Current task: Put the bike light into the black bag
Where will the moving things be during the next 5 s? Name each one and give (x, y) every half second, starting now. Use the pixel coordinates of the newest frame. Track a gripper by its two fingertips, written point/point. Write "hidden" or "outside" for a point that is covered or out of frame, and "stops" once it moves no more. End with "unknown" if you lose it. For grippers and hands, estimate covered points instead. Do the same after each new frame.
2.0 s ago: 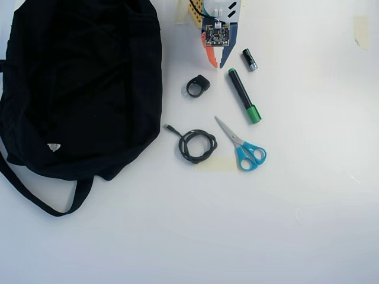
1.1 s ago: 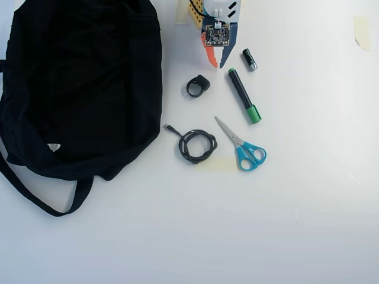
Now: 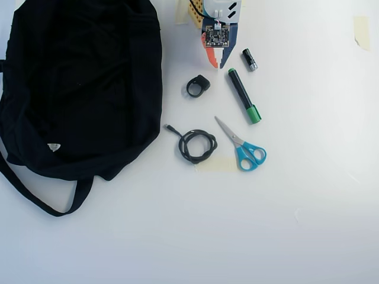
orange and blue gripper: (217, 68)/(221, 69) (232, 80)/(239, 80) (235, 137)/(243, 138) (228, 157)/(236, 159) (222, 151)/(228, 152) (218, 105)/(224, 105) (216, 85)/(222, 85) (208, 79)/(214, 77) (195, 78)/(201, 74) (189, 84)/(200, 78) (186, 93)/(205, 81)

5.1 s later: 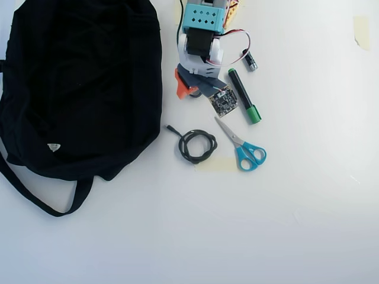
black bike light with ring strap: (198, 86) hidden hidden hidden hidden hidden (199, 85) (202, 82) (201, 82) (202, 87) (174, 82)
orange and blue gripper: (185, 95)/(207, 81) (181, 105)/(204, 86) (176, 106)/(204, 86) (173, 108)/(204, 85) (174, 102)/(202, 82) (169, 105)/(199, 82) (185, 96)/(199, 82) (193, 84)/(199, 81) (192, 81)/(197, 80) (189, 84)/(195, 85) (161, 78)/(166, 78)

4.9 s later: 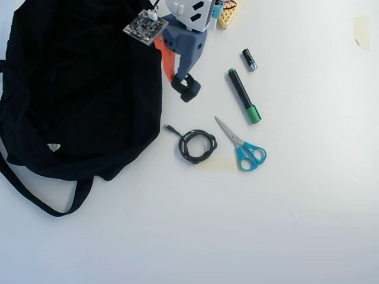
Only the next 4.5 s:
black bike light with ring strap: (186, 88) (126, 62) (71, 54) (79, 64) stops
orange and blue gripper: (172, 83)/(178, 83) (115, 54)/(120, 56) (67, 47)/(70, 50) (77, 41)/(94, 71) (153, 89)/(163, 98) (198, 64)/(203, 67) (207, 59)/(212, 60) (207, 59)/(212, 60) (207, 62)/(211, 63) (206, 65)/(211, 66)

